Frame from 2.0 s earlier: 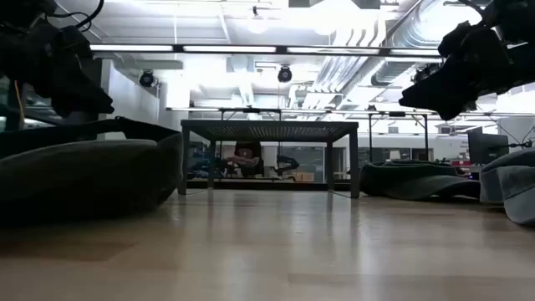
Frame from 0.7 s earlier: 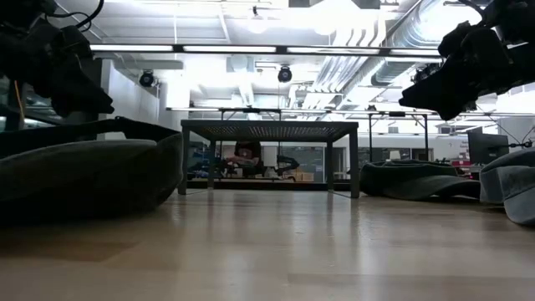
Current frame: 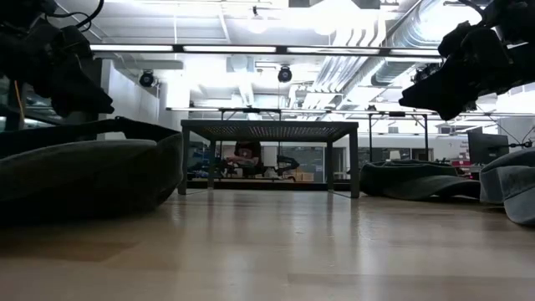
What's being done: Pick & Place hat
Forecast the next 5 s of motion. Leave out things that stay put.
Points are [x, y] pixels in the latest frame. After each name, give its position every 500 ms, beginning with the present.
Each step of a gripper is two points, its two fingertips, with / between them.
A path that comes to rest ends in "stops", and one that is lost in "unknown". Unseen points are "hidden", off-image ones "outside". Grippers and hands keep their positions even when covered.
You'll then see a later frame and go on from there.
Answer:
robot's right gripper: [400, 98]/[397, 104] [400, 98]/[397, 104] [400, 98]/[397, 104] [400, 98]/[397, 104] [392, 81]/[392, 90] [374, 51]/[378, 59] [374, 25]/[376, 32] [402, 67]/[405, 70] [409, 107]/[421, 107] [396, 138]/[420, 135] [393, 161]/[417, 157]

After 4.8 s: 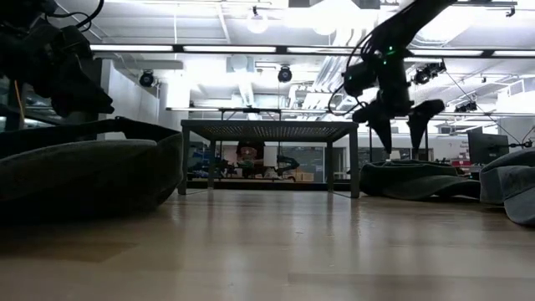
dark green cap: [416, 181] [416, 181] [416, 181] [418, 179] [419, 177] [421, 168] [425, 146] [412, 106] [359, 73] [312, 70] [306, 87]
robot's right gripper: [392, 154]/[417, 151] [392, 167]/[418, 164] [391, 169]/[415, 166] [409, 176]/[422, 174] [411, 166]/[413, 166] [416, 146]/[418, 146] [424, 117]/[425, 117] [415, 75]/[416, 75] [359, 43]/[360, 44] [313, 46]/[314, 47] [307, 66]/[308, 67]

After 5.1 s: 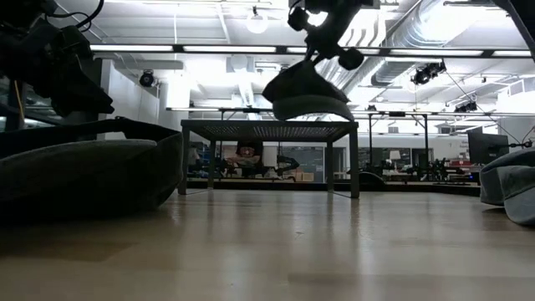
dark green cap: [307, 91] [306, 101] [306, 105] stops
robot's right gripper: [302, 70]/[303, 71] [300, 88]/[301, 88] [302, 90]/[303, 91] [301, 90]/[304, 92] [296, 86]/[308, 95] [305, 73]/[320, 83] [340, 56]/[357, 63] [370, 45]/[387, 57] [414, 44]/[429, 63] [518, 87]/outside outside

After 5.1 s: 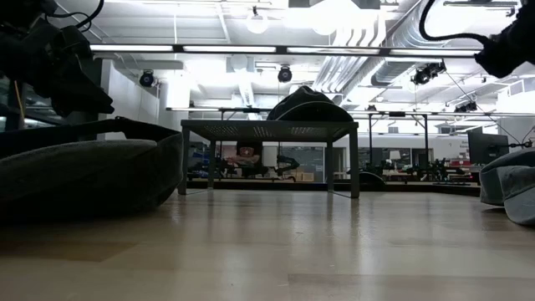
gray baseball cap: [517, 186] [517, 186] [517, 186] [517, 186] [517, 186] [518, 186] [518, 185] [512, 176] [486, 149] [442, 112] [426, 84]
robot's right gripper: outside outside outside outside outside outside outside outside [469, 81]/[469, 81] [437, 9]/[437, 9] outside

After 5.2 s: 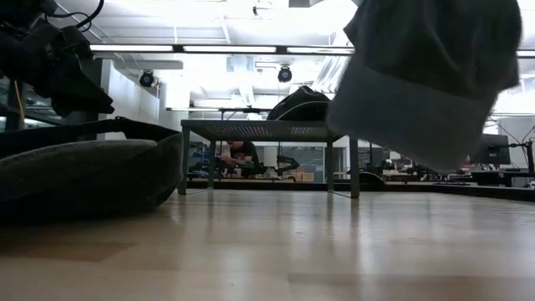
gray baseball cap: [426, 76] [369, 50] [334, 46] [285, 52] [263, 52] [257, 48] [251, 44] [251, 43] [250, 40] [257, 38] [259, 36]
robot's left gripper: [114, 112]/[112, 104] [126, 92]/[126, 82] [136, 59]/[134, 43] [153, 18]/[147, 0] outside outside outside outside outside outside outside

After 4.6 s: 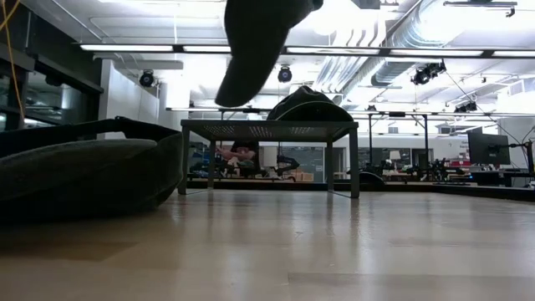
gray baseball cap: [260, 38] [258, 36] [254, 33] [244, 26] [232, 17] [239, 18] [247, 19] [253, 20] stops

